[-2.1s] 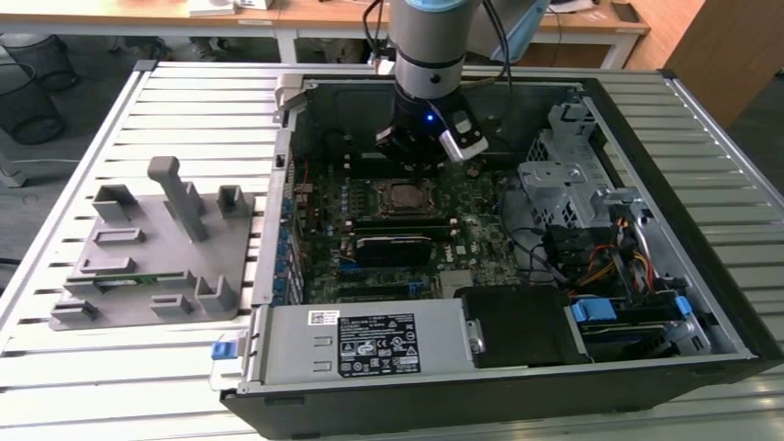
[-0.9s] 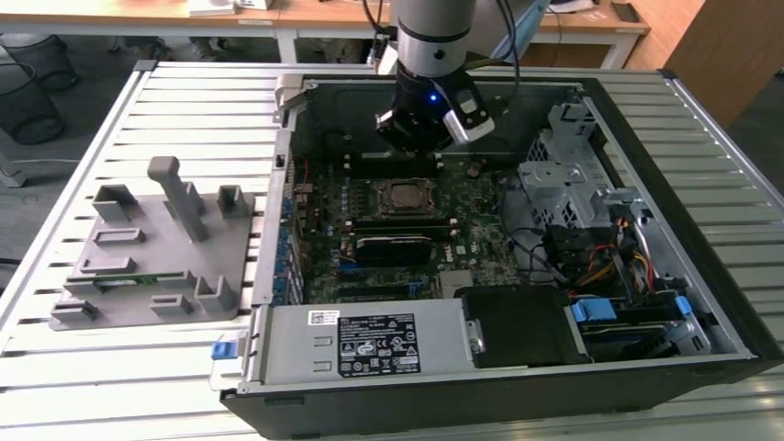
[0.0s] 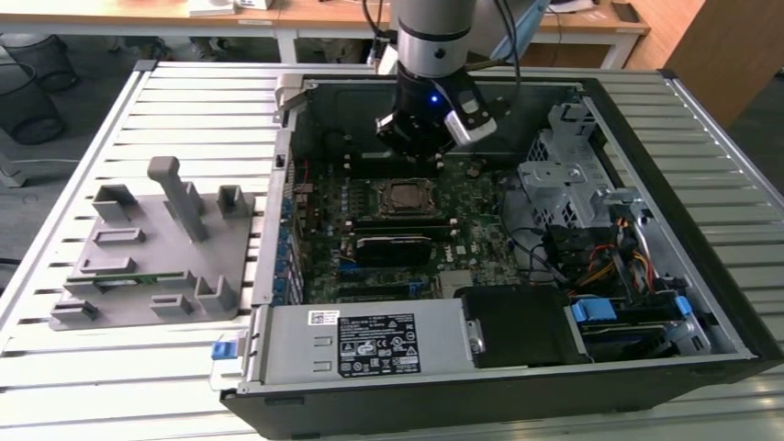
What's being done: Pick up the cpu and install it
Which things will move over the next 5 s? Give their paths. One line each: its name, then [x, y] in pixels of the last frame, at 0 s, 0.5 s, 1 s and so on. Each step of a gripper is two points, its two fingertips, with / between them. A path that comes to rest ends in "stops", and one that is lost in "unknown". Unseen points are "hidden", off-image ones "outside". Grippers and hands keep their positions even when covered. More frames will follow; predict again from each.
gripper: [419, 176]/[418, 176] [419, 180]/[419, 180] [420, 185]/[420, 185] [420, 187]/[420, 187] [421, 192]/[421, 192] [421, 198]/[420, 198] [414, 200]/[413, 200] [412, 204]/[412, 204] stops

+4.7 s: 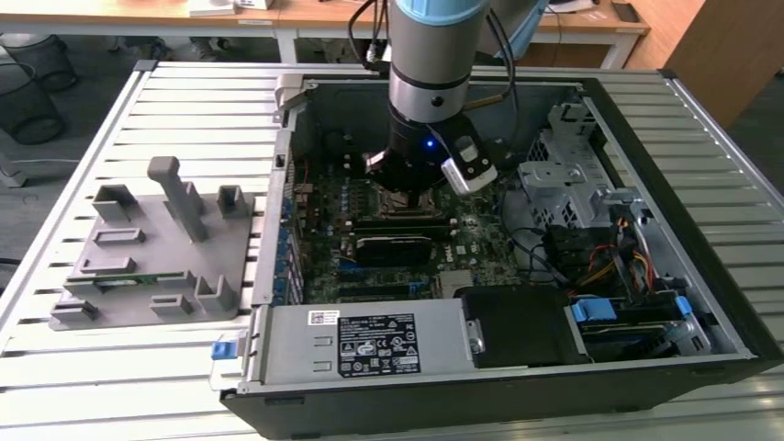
gripper: [411, 208]/[410, 208] [407, 210]/[406, 210] [401, 212]/[400, 213] [400, 216]/[399, 216] [399, 214]/[399, 214] [399, 216]/[399, 216] [398, 218]/[397, 219] [394, 219]/[394, 219] stops

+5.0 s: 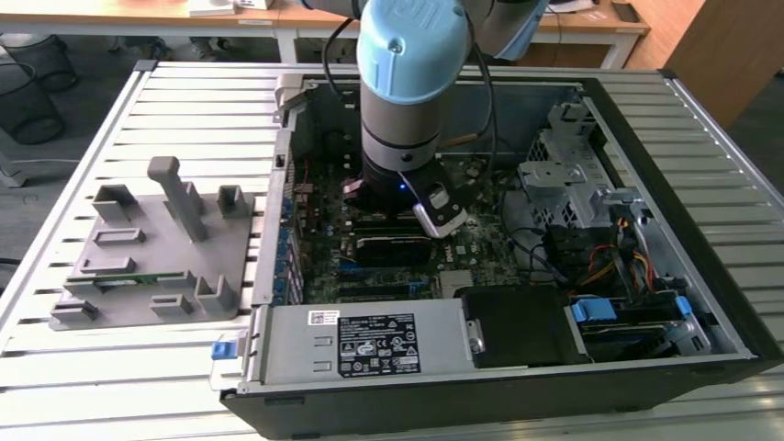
gripper: [391, 222]/[390, 222] [389, 222]/[389, 222] [386, 222]/[385, 222] [382, 223]/[382, 223] [381, 223]/[380, 223] [380, 222]/[379, 222] [379, 220]/[379, 221] stops

